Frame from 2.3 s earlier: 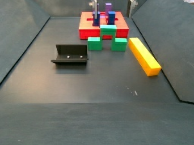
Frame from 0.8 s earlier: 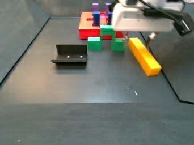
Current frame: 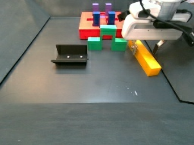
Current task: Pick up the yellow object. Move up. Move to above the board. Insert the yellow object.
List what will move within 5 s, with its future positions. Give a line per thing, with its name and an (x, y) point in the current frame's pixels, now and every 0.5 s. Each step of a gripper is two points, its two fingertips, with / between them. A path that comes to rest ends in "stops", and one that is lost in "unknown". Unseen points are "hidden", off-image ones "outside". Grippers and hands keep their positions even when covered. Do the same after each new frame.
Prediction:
long yellow bar: (144, 56) (146, 57) (146, 56) (145, 55) (145, 54) (151, 45) (165, 18) hidden hidden hidden hidden
gripper: (133, 53)/(153, 53) (137, 55)/(149, 55) (139, 55)/(147, 55) (138, 52)/(147, 53) (137, 52)/(146, 52) (139, 49)/(148, 49) (147, 24)/(158, 25) outside outside outside outside

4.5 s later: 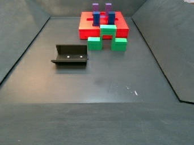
long yellow bar: hidden hidden hidden hidden hidden (109, 2) (104, 5) (103, 7) (103, 9) (104, 11) (104, 13)
gripper: outside outside outside outside outside outside (100, 3)/(107, 3) (98, 5)/(105, 5) (100, 8)/(107, 8) (100, 10)/(107, 10) (99, 15)/(106, 15)

